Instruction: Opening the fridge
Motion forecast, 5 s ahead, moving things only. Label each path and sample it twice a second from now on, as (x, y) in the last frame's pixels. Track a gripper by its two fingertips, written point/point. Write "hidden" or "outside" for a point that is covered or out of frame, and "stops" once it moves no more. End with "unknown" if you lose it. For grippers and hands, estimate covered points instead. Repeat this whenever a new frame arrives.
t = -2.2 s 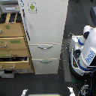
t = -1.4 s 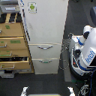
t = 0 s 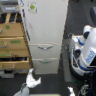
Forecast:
robot's right gripper: (34, 71)/(39, 77) (34, 64)/(40, 69) (27, 52)/(34, 54) (25, 44)/(32, 45) (24, 36)/(32, 37) (24, 31)/(31, 33) (24, 28)/(31, 30) (24, 30)/(30, 32) (25, 32)/(30, 34) (25, 32)/(29, 34) (26, 31)/(28, 32)

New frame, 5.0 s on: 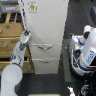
white fridge door: (44, 21) (44, 21) (44, 21) (43, 24) (43, 26) (47, 30) (54, 33) (63, 37) (71, 36) (79, 35) (80, 33)
robot's right gripper: (26, 31)/(28, 32) (26, 31)/(27, 32) (26, 32)/(27, 32) (26, 37)/(28, 38) (27, 46)/(28, 47) (29, 54)/(29, 54) (33, 54)/(34, 57) (44, 52)/(47, 57) (60, 50)/(64, 59) (74, 54)/(80, 68) (52, 55)/(58, 66)

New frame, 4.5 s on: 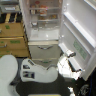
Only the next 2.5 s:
white fridge door: (79, 35) (80, 33) (81, 31) (81, 32) stops
robot's right gripper: (74, 54)/(80, 68) (52, 55)/(58, 66) (30, 57)/(36, 65) (19, 62)/(26, 69) (17, 68)/(24, 73) (17, 67)/(24, 72)

